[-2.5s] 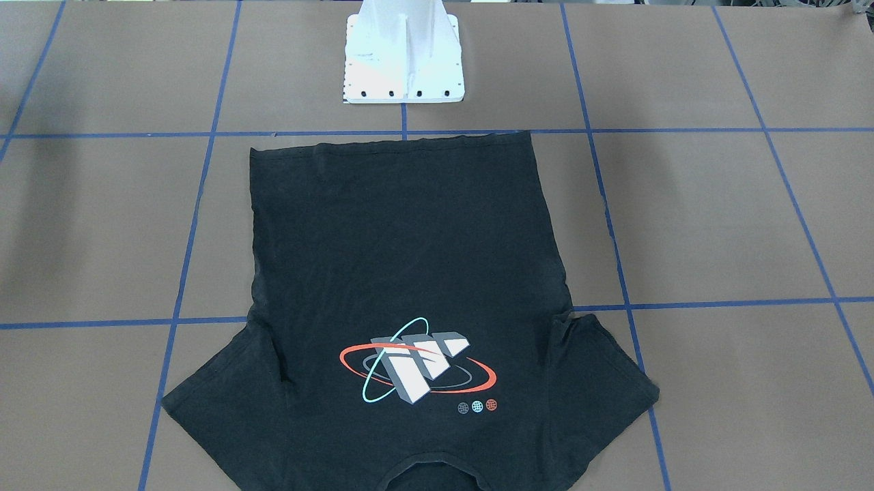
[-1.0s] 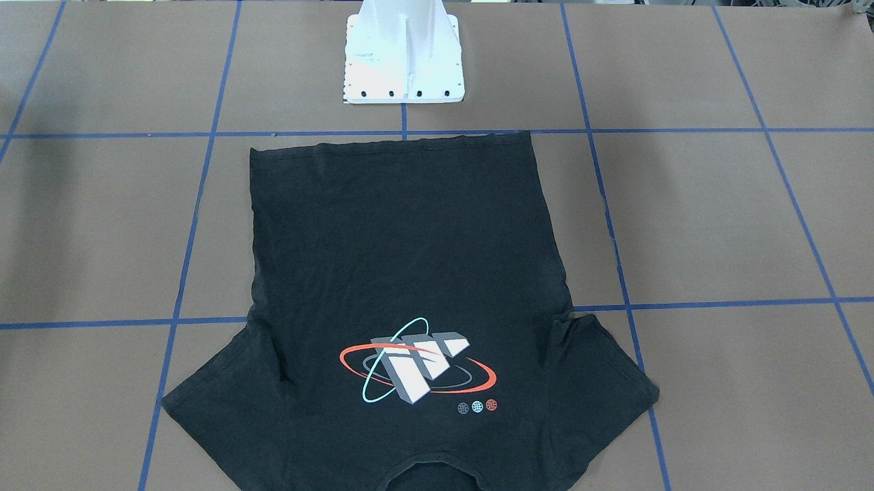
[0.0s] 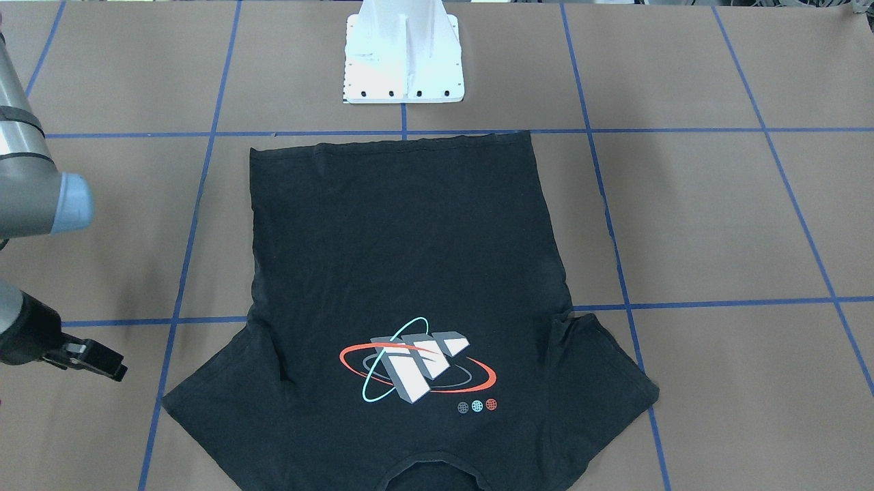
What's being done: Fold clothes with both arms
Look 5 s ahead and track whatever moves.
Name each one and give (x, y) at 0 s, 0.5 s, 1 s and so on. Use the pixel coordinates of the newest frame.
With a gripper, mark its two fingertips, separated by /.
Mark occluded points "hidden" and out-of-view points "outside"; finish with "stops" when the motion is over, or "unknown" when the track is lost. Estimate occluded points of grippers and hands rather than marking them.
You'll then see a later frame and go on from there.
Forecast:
robot's left gripper: outside outside outside outside outside outside outside outside outside outside/(862, 170) (809, 219)/(756, 191)
robot's right gripper: (116, 370)/(64, 361) (172, 410)/(132, 390) (183, 413)/(148, 395) (182, 412)/(150, 396) (178, 413)/(150, 399) (169, 409)/(161, 406) (194, 398)/(194, 398) (273, 387)/(273, 387) (307, 406)/(307, 406) (323, 414)/(316, 412) (326, 382)/(288, 369)

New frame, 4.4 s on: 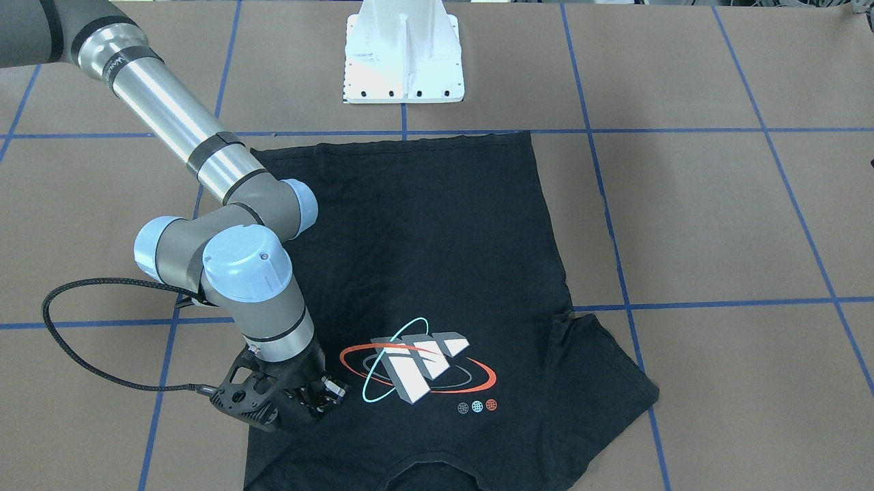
robot's left gripper: outside/(873, 169) (833, 212)/(778, 185) (734, 276)/(685, 250) (732, 366)/(684, 346) (684, 380)/(646, 373) (669, 386)/(637, 384) (666, 398)/(641, 397) (661, 398)/(639, 397) (655, 396)/(639, 396) (631, 398)/(631, 398) (562, 393)/(562, 393)
robot's right gripper: (319, 414)/(318, 413) (330, 393)/(298, 381) (303, 315)/(258, 304) (275, 255)/(231, 249) (265, 254)/(222, 248) (255, 259)/(212, 251) stops

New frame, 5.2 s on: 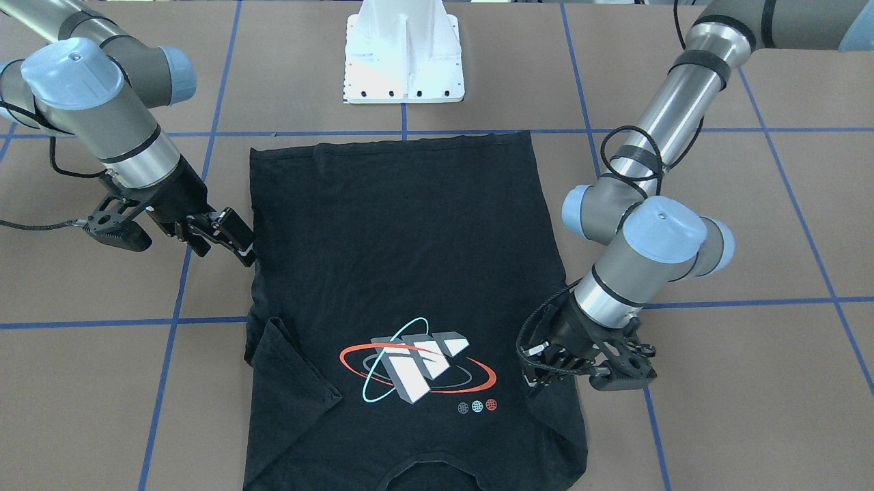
robot's left gripper: (529, 392)/(529, 392) (514, 387)/(494, 387) (521, 346)/(476, 342) (528, 312)/(486, 302) (529, 307)/(486, 296) (531, 306)/(488, 295) (535, 307)/(493, 297) (540, 308)/(498, 299) (554, 294)/(514, 284) (584, 224)/(547, 215) (549, 144)/(517, 141)
robot's right gripper: (251, 263)/(208, 254) (250, 262)/(209, 253) (249, 234)/(212, 221) (240, 174)/(210, 157) (259, 153)/(233, 137) (263, 154)/(238, 140) (263, 155)/(241, 144) (255, 153)/(252, 151) (251, 149)/(251, 149) (244, 130)/(244, 130) (240, 112)/(240, 112)

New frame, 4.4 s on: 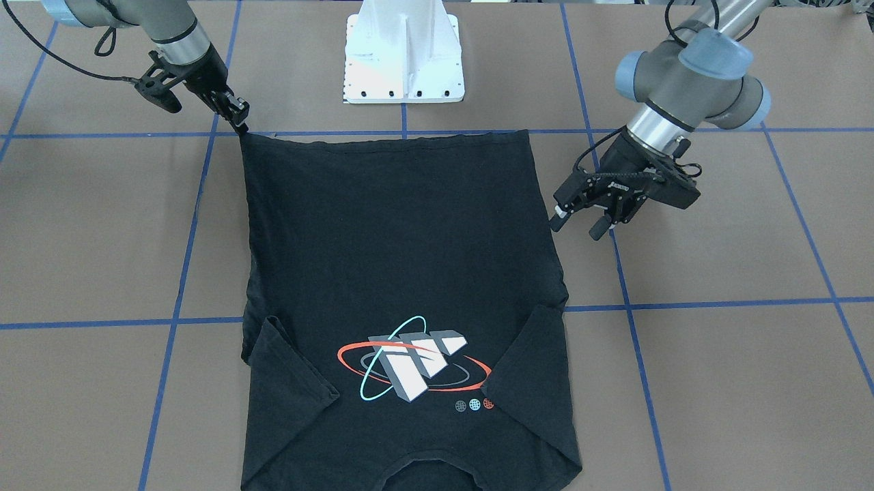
black printed T-shirt: (404, 321) (398, 316) (391, 312) (388, 310) (388, 310) (388, 310) (388, 310) (389, 301) (388, 292) (387, 283) (387, 295)
robot's left gripper: (589, 240)/(552, 232) (551, 151)/(519, 147) (536, 122)/(506, 126) (530, 117)/(505, 122) (525, 120)/(507, 124) (521, 121)/(504, 125) (519, 123)/(507, 126) (513, 114)/(513, 114) (518, 71)/(518, 71) (517, 68)/(516, 68) (527, 99)/(526, 99)
robot's right gripper: (244, 134)/(244, 134) (240, 114)/(240, 114) (240, 109)/(240, 109) (242, 107)/(241, 107) (243, 106)/(243, 106) (243, 106)/(243, 106) (243, 106)/(243, 106) (244, 102)/(244, 102) (233, 82)/(233, 82) (222, 81)/(222, 81) (197, 120)/(197, 120)

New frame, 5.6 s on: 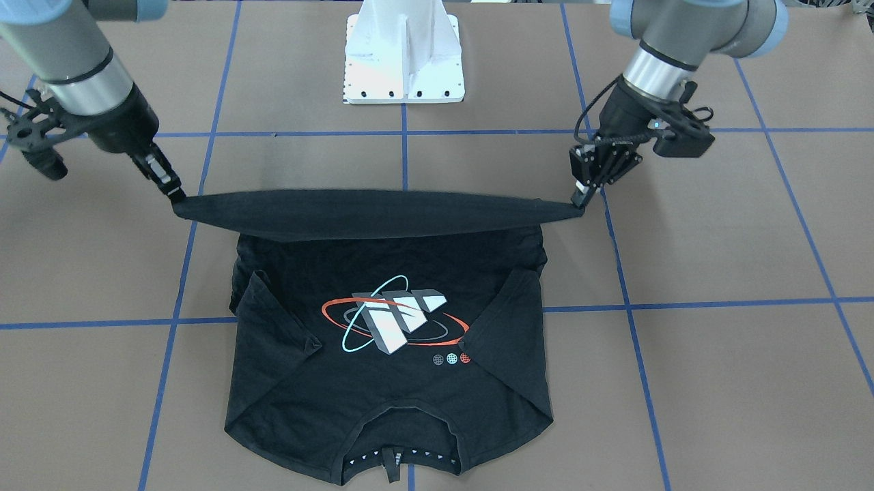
black printed T-shirt: (389, 327) (391, 342) (393, 355) (396, 358) (397, 360) (397, 360) (397, 360) (397, 360) (397, 360) (393, 353) (383, 338)
robot's left gripper: (578, 208)/(577, 208) (593, 290)/(593, 290) (602, 348)/(601, 348) (602, 379)/(601, 379) (604, 386)/(598, 388) (607, 382)/(589, 390) stops
robot's right gripper: (179, 201)/(179, 200) (174, 278)/(174, 278) (186, 341)/(186, 341) (195, 367)/(195, 366) (208, 380)/(205, 378) (235, 378)/(207, 351) (244, 290)/(216, 266) (266, 272)/(239, 251) (272, 278)/(246, 258) (265, 274)/(258, 269) (258, 253)/(258, 253)

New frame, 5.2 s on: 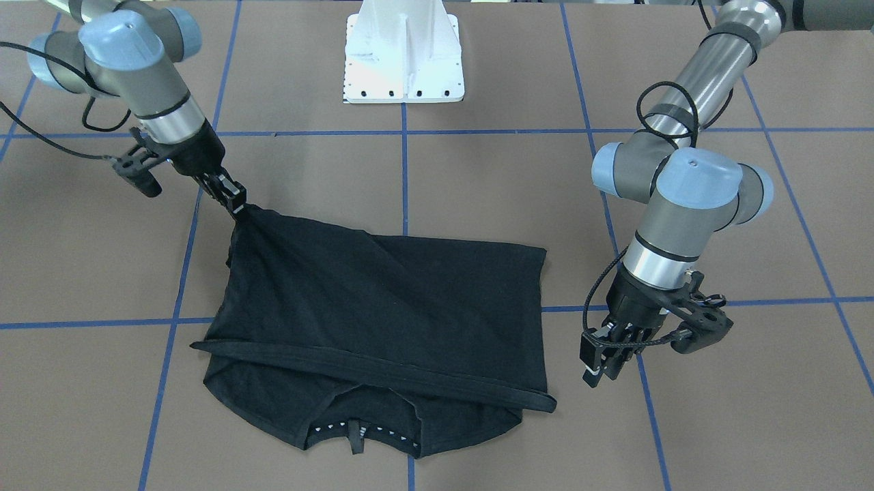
black printed T-shirt: (378, 331) (351, 255) (346, 233) (343, 218) (340, 205) (340, 205) (340, 205) (340, 205) (353, 228) (368, 255) (378, 273)
robot's left gripper: (608, 376)/(589, 383) (596, 346)/(577, 350) (562, 292)/(544, 293) (534, 252)/(514, 254) (511, 235)/(492, 239) (502, 222)/(483, 227) (498, 218)/(482, 222) (491, 220)/(489, 221) (490, 224)/(490, 224) (512, 285)/(512, 285) (492, 396)/(492, 396)
robot's right gripper: (244, 220)/(243, 220) (275, 115)/(274, 115) (300, 55)/(299, 54) (296, 88)/(270, 75) (278, 132)/(248, 112) (273, 161)/(244, 140) (269, 164)/(241, 143) (266, 166)/(239, 144) (262, 167)/(235, 145) (259, 170)/(232, 147) (257, 172)/(231, 149)

